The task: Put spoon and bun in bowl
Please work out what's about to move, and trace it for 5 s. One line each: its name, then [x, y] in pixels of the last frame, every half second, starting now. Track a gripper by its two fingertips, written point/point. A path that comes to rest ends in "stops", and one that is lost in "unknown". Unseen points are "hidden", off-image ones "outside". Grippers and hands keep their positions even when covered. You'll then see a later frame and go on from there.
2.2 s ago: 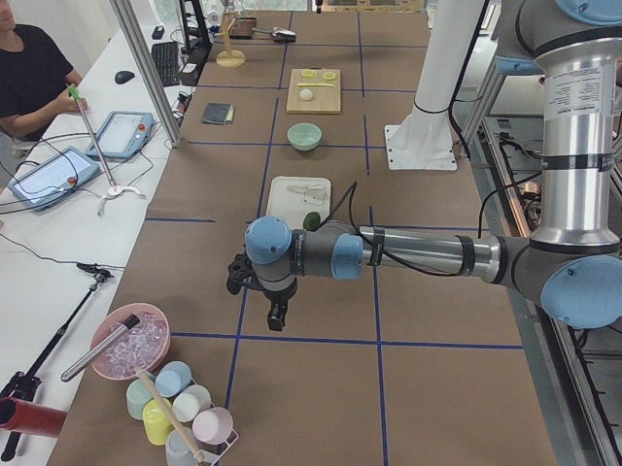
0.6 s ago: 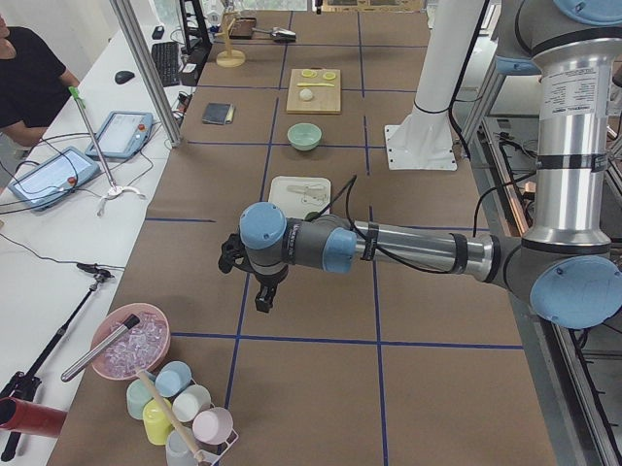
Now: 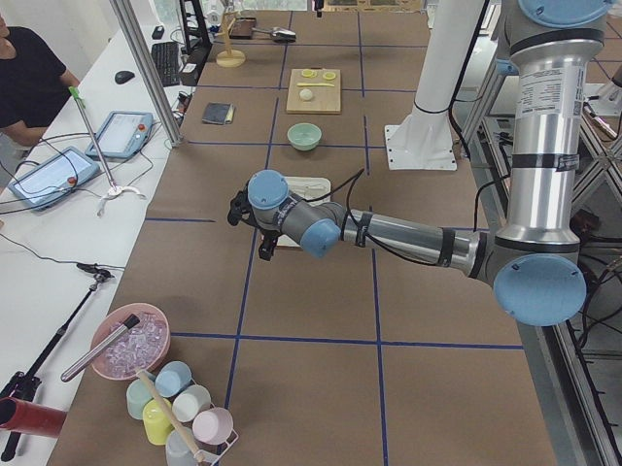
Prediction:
white spoon: [306, 188] [306, 188] [306, 188] [306, 188] [306, 183] [305, 172] [299, 142] [297, 138] [296, 135] [295, 134] hidden
robot's left gripper: [270, 254]/[281, 226] [274, 213]/[283, 189] [286, 194]/[293, 174] [295, 198]/[302, 181] [298, 193]/[301, 186] [296, 176]/[298, 173] [292, 141]/[293, 138] [285, 126]/[287, 123] [291, 128]/[292, 124] [286, 143]/[293, 127] [275, 157]/[284, 140]
robot's right gripper: [319, 16]/[316, 10] [319, 18]/[315, 12] [319, 18]/[316, 12] [319, 19]/[316, 13] [319, 19]/[316, 13] [319, 19]/[316, 13] [319, 20]/[316, 14] [321, 22]/[317, 17] [317, 33]/[314, 28] [310, 63]/[309, 57] [307, 89]/[307, 80]

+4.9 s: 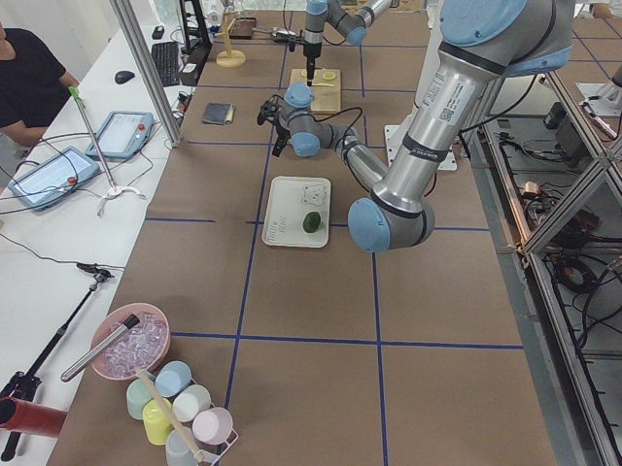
robot's left gripper: [276, 154]/[285, 137] [273, 159]/[281, 143] [273, 158]/[281, 141] [267, 166]/[275, 148] [264, 199]/[276, 181] [262, 215]/[276, 197] [266, 227]/[280, 207] [257, 263]/[275, 242] [244, 328]/[268, 303] [261, 344]/[278, 311] [273, 333]/[284, 299]
robot's right gripper: [309, 85]/[308, 76] [303, 96]/[304, 86] [304, 96]/[304, 91] [303, 95]/[303, 94] [303, 111]/[304, 110] [305, 129]/[305, 128] [300, 126]/[305, 118] [297, 87]/[302, 79] [299, 43]/[301, 34] [316, 20]/[314, 11] [320, 18]/[317, 10]

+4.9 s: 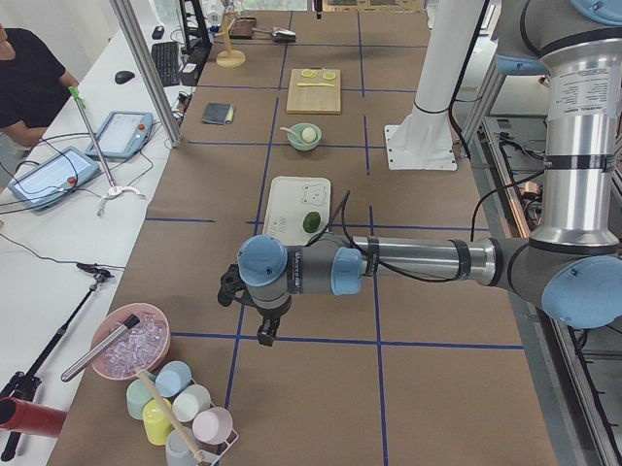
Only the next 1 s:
robot's left gripper: [272, 335]/[284, 300] [269, 330]/[282, 297] [263, 324]/[277, 292]

